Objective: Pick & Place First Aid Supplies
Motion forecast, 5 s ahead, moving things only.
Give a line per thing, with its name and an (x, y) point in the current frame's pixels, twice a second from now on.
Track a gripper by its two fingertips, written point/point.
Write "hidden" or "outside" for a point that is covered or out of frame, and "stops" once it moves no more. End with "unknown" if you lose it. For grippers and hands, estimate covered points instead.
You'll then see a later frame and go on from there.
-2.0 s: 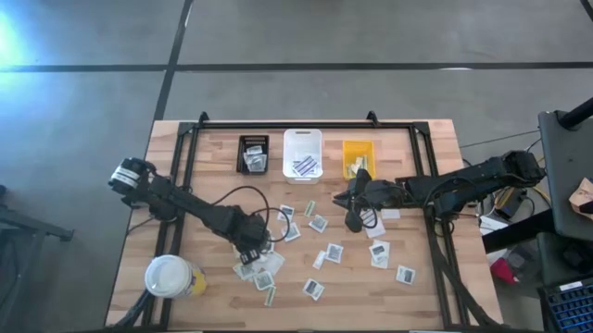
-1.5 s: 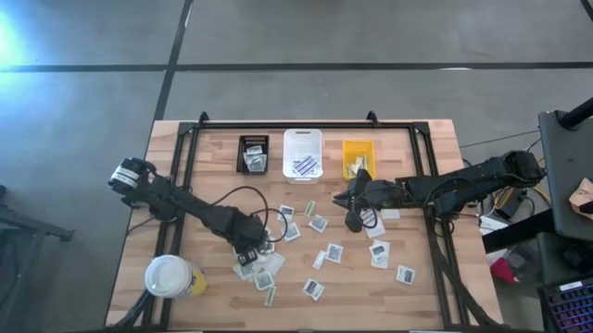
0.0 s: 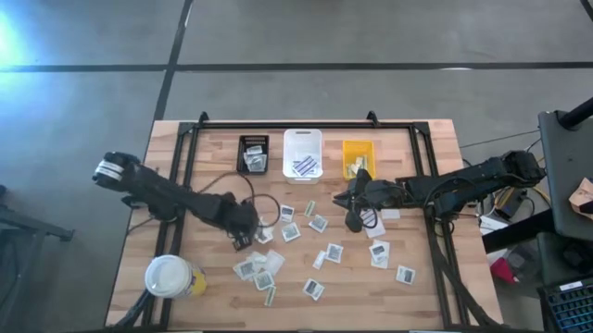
robot's left gripper: (243, 225)/(243, 225) (244, 179)/(244, 179) (250, 157)/(250, 157) (248, 144)/(248, 144) (248, 150)/(248, 150) (248, 149)/(248, 149) (247, 144)/(251, 147) (248, 138)/(253, 144) (257, 159)/(261, 166) (260, 191)/(263, 198) (257, 206)/(260, 213)
robot's right gripper: (333, 202)/(334, 199) (333, 202)/(334, 199) (334, 203)/(335, 200) (336, 189)/(337, 186) (337, 187)/(338, 184) (337, 187)/(338, 184) (336, 188)/(339, 182) (339, 192)/(342, 184) (343, 212)/(344, 205) (354, 220)/(355, 214) (365, 235)/(366, 230)

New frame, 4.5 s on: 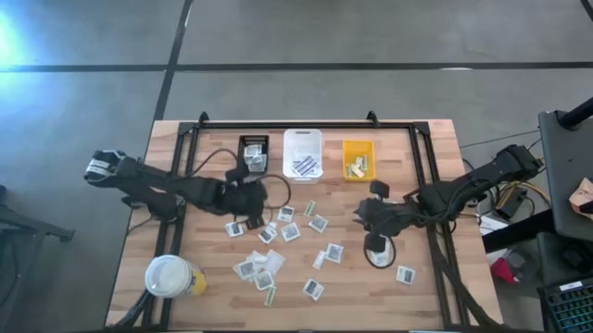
robot's left gripper: (260, 191)/(263, 198) (257, 206)/(260, 213) (254, 217)/(257, 225) (251, 219)/(253, 227) (249, 215)/(250, 224) stops
robot's right gripper: (354, 220)/(355, 214) (365, 235)/(366, 230) (372, 241)/(372, 235) (367, 231)/(368, 226) (361, 225)/(363, 220) (362, 228)/(364, 221) (364, 227)/(365, 221) (364, 222)/(364, 221) (359, 223)/(360, 222) stops

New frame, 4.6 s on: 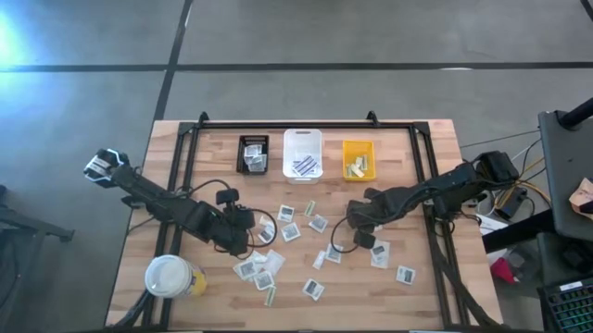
blue-striped white packet: hidden hidden hidden hidden hidden hidden (311, 214) (304, 189) (303, 166) (304, 161) hidden
robot's left gripper: (249, 214)/(250, 222) (249, 213)/(250, 221) (249, 213)/(250, 221) (249, 213)/(251, 221) (249, 213)/(251, 221) (260, 219)/(261, 227) (275, 222)/(275, 231) (274, 221)/(273, 229) (272, 220)/(272, 229) (260, 216)/(262, 224) (255, 216)/(256, 224)
robot's right gripper: (358, 224)/(359, 220) (358, 223)/(359, 217) (360, 222)/(361, 217) (360, 220)/(360, 220) (351, 221)/(351, 221) (340, 228)/(340, 228) (322, 224)/(322, 224) (309, 199)/(309, 199) (310, 170)/(310, 170) stops

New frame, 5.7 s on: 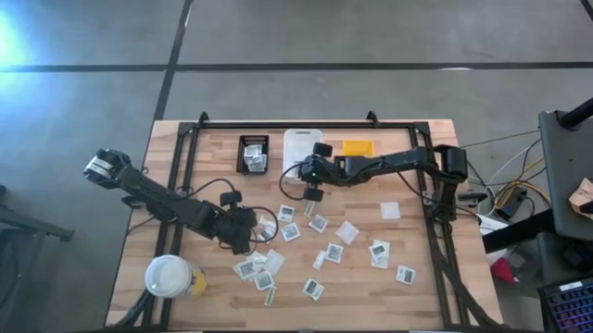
robot's left gripper: (251, 216)/(253, 224) (246, 224)/(248, 232) (235, 240)/(234, 248) (230, 236)/(228, 243) (231, 233)/(228, 240) (232, 232)/(228, 239) (229, 233)/(227, 238) (229, 232)/(227, 236) (233, 235)/(233, 235) (237, 237)/(237, 237) (242, 221)/(242, 221)
robot's right gripper: (305, 172)/(306, 168) (309, 172)/(311, 165) (314, 200)/(315, 195) (322, 204)/(322, 201) (322, 204)/(322, 201) (321, 204)/(322, 201) (320, 204)/(321, 201) (320, 204)/(321, 201) (320, 204)/(321, 201) (321, 205)/(321, 202) (333, 211)/(334, 208)

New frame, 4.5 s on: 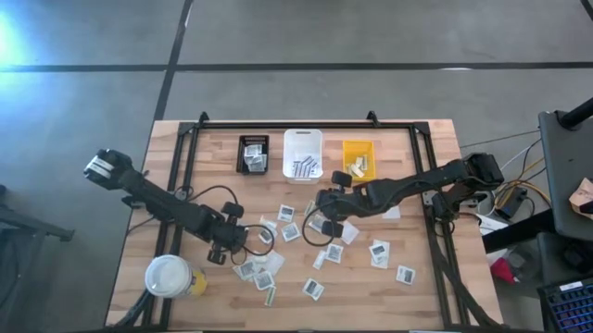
small white sachet with dark label: hidden hidden (245, 180) hidden hidden hidden hidden hidden hidden (258, 161) (258, 161)
robot's left gripper: (237, 237)/(237, 237) (242, 221)/(242, 221) (246, 180)/(246, 180) (250, 160)/(250, 160) (253, 162)/(253, 162) (256, 163)/(256, 163) (255, 160)/(257, 165) (253, 153)/(256, 160) (255, 167)/(257, 175) (262, 187)/(263, 195) (280, 221)/(279, 230)
robot's right gripper: (321, 205)/(321, 202) (333, 211)/(334, 208) (337, 207)/(338, 204) (337, 204)/(338, 201) (337, 204)/(337, 201) (337, 206)/(337, 203) (337, 206)/(338, 203) (337, 209)/(338, 206) (350, 216)/(351, 213) (357, 231)/(358, 228) (354, 249)/(355, 246)

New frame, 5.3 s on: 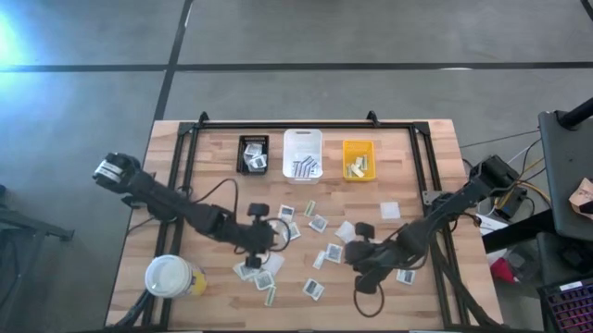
robot's left gripper: (278, 234)/(277, 243) (265, 255)/(263, 264) (262, 265)/(259, 274) (273, 282)/(268, 290) (277, 289)/(273, 297) (277, 282)/(273, 290) (275, 283)/(271, 291) (276, 284)/(272, 292) (276, 284)/(272, 292) (274, 284)/(273, 286) (276, 286)/(276, 286)
robot's right gripper: (344, 262)/(344, 258) (334, 269)/(334, 266) stops

